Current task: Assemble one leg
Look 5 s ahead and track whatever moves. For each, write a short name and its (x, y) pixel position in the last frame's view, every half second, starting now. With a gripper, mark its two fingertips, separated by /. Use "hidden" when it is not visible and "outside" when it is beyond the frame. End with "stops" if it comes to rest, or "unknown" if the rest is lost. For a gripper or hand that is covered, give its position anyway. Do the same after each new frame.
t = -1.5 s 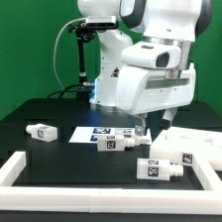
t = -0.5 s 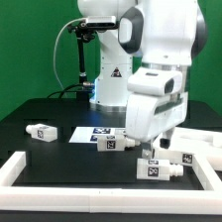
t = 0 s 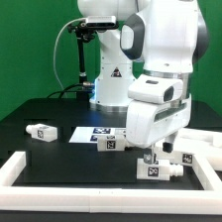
white table leg: (158, 169) (157, 169) (155, 170) (121, 160) (104, 156) (93, 156) (78, 156) stops
gripper: (151, 163)/(166, 153) (146, 178)/(160, 166) (151, 176)/(159, 169) (110, 161)/(114, 156) (106, 161)/(110, 156) (80, 159)/(80, 152) (77, 160)/(77, 153) (91, 150)/(97, 136) (115, 141)/(120, 129) (118, 132)/(132, 124) (122, 129)/(143, 121)

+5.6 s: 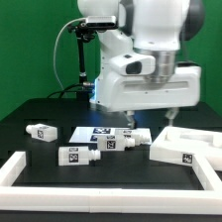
white square tabletop: (194, 147) (194, 147) (194, 147) (194, 147) (196, 147) (198, 142) (187, 126) (166, 118) (145, 110) (148, 110) (157, 140)
gripper: (141, 129)/(169, 127) (145, 130)/(173, 127) (153, 140)/(181, 140) (153, 147)/(181, 147) (158, 148)/(177, 148) (166, 148)/(169, 148) (146, 115)/(148, 115) (129, 102)/(131, 102) (104, 117)/(106, 116) (106, 117)/(108, 116) (108, 145)/(111, 145)

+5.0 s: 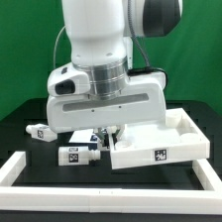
white square tabletop: (157, 140) (156, 154) (157, 167) (161, 175) stops
gripper: (108, 145)/(111, 145) (109, 146)/(111, 146) (108, 173)/(111, 173) (113, 180)/(116, 180) (113, 180)/(116, 180) (99, 179)/(131, 178) (100, 141)/(134, 143) (100, 142)/(134, 144) (69, 134)/(99, 136) (63, 134)/(93, 138) (64, 142)/(87, 151)

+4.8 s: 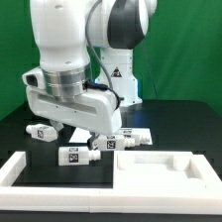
white table leg: (78, 156) (78, 156) (78, 156) (78, 156) (73, 154) (70, 148) (69, 151) stops
gripper: (62, 137)/(89, 144) (65, 144)/(88, 152) (63, 142)/(82, 152) (67, 151)/(86, 162) (72, 155)/(81, 159) (65, 145)/(75, 148) (63, 150)/(76, 153) (56, 148)/(82, 152) (43, 151)/(70, 155) (57, 150)/(83, 154) (54, 153)/(79, 157)

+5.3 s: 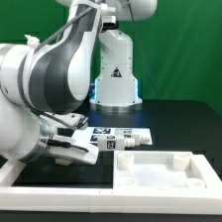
white table leg: (69, 151) (76, 140) (82, 129) (117, 122) (151, 124) (172, 141) (178, 144) (195, 146) (201, 157) (198, 157) (198, 156)
gripper: (55, 154)/(76, 157) (62, 149)/(74, 151) (76, 126)/(89, 127) (103, 117)/(117, 118) (138, 117)/(154, 117) (164, 133)/(182, 134) (169, 130)/(187, 131) (189, 139)/(207, 139) (194, 148)/(212, 149) (191, 148)/(209, 149) (191, 147)/(209, 148)

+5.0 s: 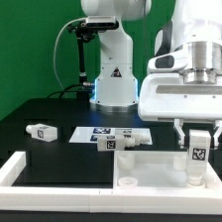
white table leg: (198, 156) (199, 163) (200, 164) (201, 164) (201, 164) (201, 164) (200, 164) (195, 163) (196, 164) (197, 165) (197, 165)
gripper: (191, 147)/(209, 148) (191, 156)/(209, 157) (189, 156)/(212, 157) (175, 142)/(216, 144) (171, 140)/(214, 144) (184, 145)/outside (176, 151)/(217, 155) (187, 152)/(205, 155) (187, 153)/(201, 157) (189, 152)/(196, 157) (182, 151)/(218, 160)

